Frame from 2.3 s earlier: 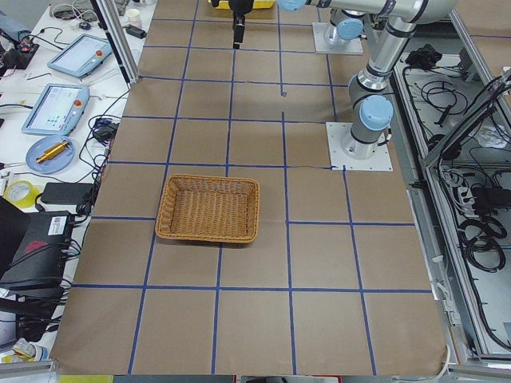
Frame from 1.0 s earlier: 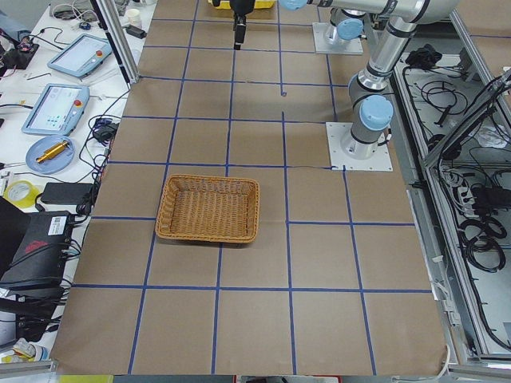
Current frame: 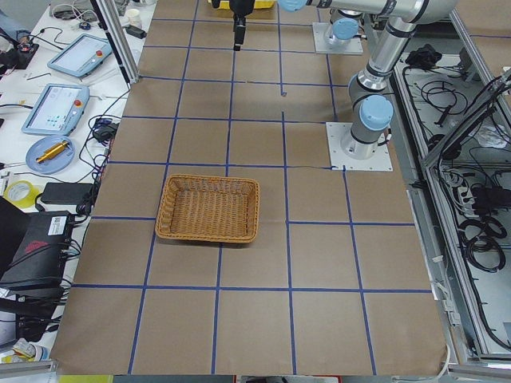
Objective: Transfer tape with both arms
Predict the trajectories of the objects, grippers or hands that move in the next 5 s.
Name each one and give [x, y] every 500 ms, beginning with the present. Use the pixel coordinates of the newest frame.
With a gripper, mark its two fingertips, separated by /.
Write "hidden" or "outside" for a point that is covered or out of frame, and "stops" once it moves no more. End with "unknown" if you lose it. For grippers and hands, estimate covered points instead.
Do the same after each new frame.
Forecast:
yellow tape roll: hidden hidden hidden hidden hidden hidden hidden hidden hidden [223, 17] [234, 37]
robot's right gripper: outside outside outside outside outside outside outside outside outside [213, 27]/[215, 25] [226, 54]/[229, 52]

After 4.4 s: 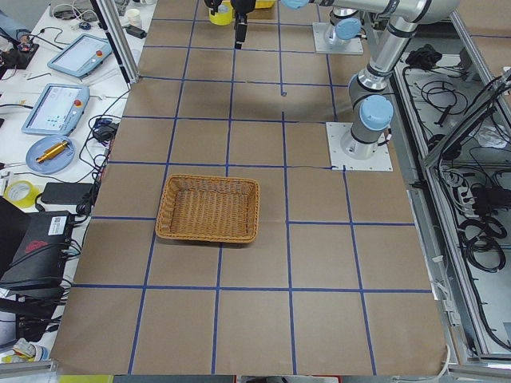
yellow tape roll: [221, 14] [232, 34] [243, 54] [254, 74] [253, 79] stops
robot's left gripper: [237, 49]/[236, 32] [237, 49]/[236, 31] [237, 49]/[236, 31] [237, 49]/[236, 31] [237, 49]/[236, 31] [238, 51]/[237, 34] [242, 62]/[243, 46] [249, 75]/[251, 61] [245, 83]/[248, 69] [246, 90]/[248, 76] [250, 94]/[252, 82]
robot's right gripper: [212, 22]/[215, 20] [223, 50]/[226, 49] [238, 69]/[241, 67] [245, 79]/[248, 77] [243, 79]/[250, 74] [230, 50]/[241, 41] [234, 14]/[240, 3] outside outside stops

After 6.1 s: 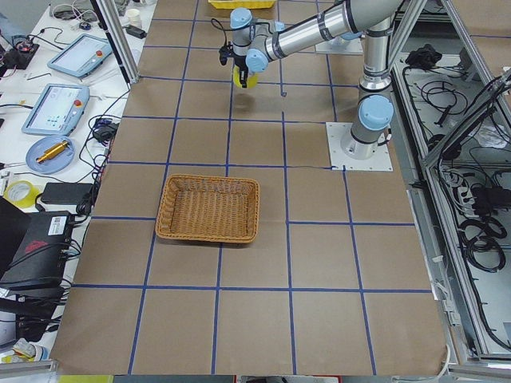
yellow tape roll: [245, 76] [239, 107] [233, 137] [227, 168] [222, 179] [217, 190] [218, 190] [217, 192] [215, 195] stops
robot's left gripper: [245, 88]/[246, 85] [227, 104]/[228, 100] [223, 151]/[224, 146] [218, 184]/[220, 179] [211, 201]/[213, 196] [209, 205]/[211, 201] [209, 205]/[211, 200] [210, 206]/[212, 201] [204, 212]/[211, 198] [193, 192]/[204, 174] [194, 139]/[202, 121]

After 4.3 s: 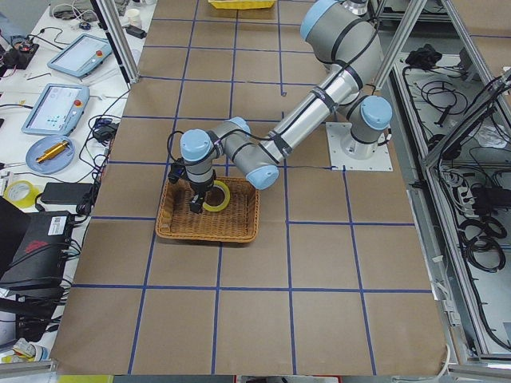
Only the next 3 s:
robot's left gripper: [198, 207]/[208, 188] [192, 166]/[202, 147] [203, 109]/[208, 92] [216, 81]/[219, 66] [223, 73]/[225, 58] stops

